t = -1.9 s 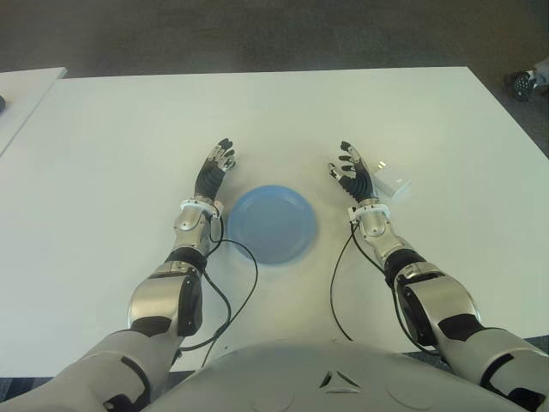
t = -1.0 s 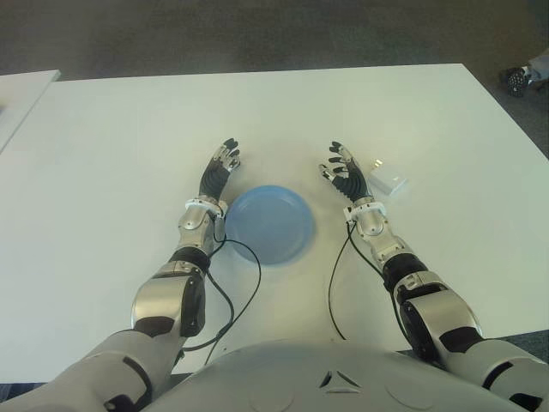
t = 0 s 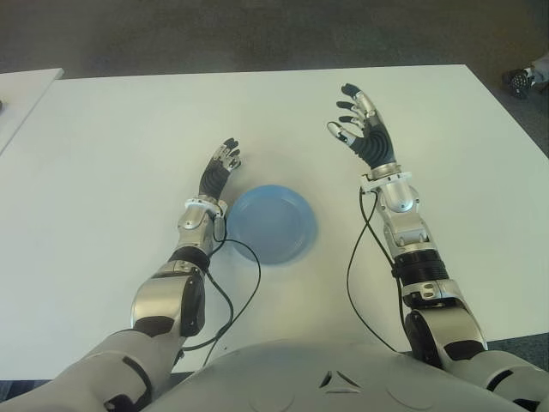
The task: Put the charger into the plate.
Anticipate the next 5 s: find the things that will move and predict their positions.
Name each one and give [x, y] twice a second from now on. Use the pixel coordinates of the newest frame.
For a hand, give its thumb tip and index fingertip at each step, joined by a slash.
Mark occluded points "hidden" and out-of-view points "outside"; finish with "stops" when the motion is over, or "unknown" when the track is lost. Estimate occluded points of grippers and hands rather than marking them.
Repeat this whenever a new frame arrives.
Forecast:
white charger: hidden [389, 179] [389, 179] [389, 179] [389, 179] [388, 178] [387, 177] [384, 177] stops
right robot hand: [328, 124]/[345, 84] [369, 126]/[389, 78] [371, 148]/[391, 115] [370, 165]/[391, 141] [369, 172]/[389, 151] [367, 175]/[387, 154] [364, 178]/[385, 156] [362, 180]/[381, 156] [358, 185]/[377, 157] stops

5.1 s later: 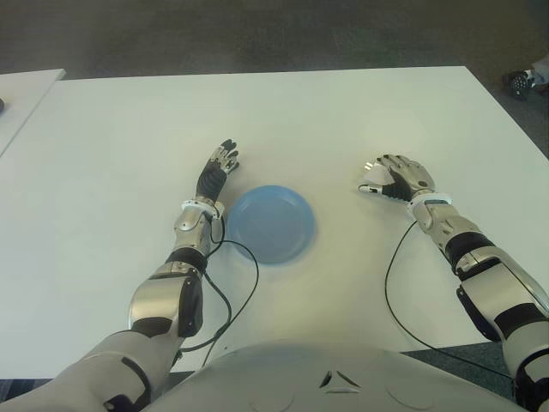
white charger: [380, 177] [380, 177] [380, 178] [381, 177] [382, 175] [382, 175] [382, 175] [378, 167] [376, 152] [361, 148] [342, 149]
right robot hand: [359, 188]/[377, 158] [359, 189]/[377, 158] [361, 193]/[381, 163] [362, 190]/[384, 163] [364, 187]/[386, 163] [365, 188]/[387, 163] [366, 189]/[385, 162] [364, 184]/[382, 152] [361, 171]/[380, 136] [347, 168]/[365, 131] [328, 169]/[345, 131]

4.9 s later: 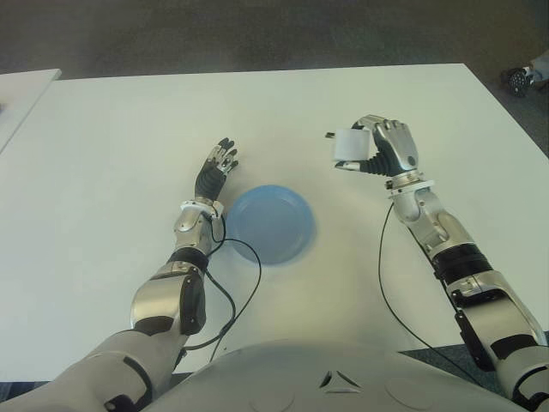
white charger: [350, 145] [310, 164] [282, 179] [268, 190] [266, 198] [265, 212] stops
right robot hand: [335, 166]/[353, 127] [299, 184]/[311, 146] [272, 199]/[281, 160] [260, 210]/[266, 171] [259, 216]/[264, 177] [258, 225]/[257, 174] [261, 221]/[260, 158] [272, 209]/[269, 153] [311, 167]/[325, 132] [349, 159]/[362, 136] [348, 158]/[360, 136]

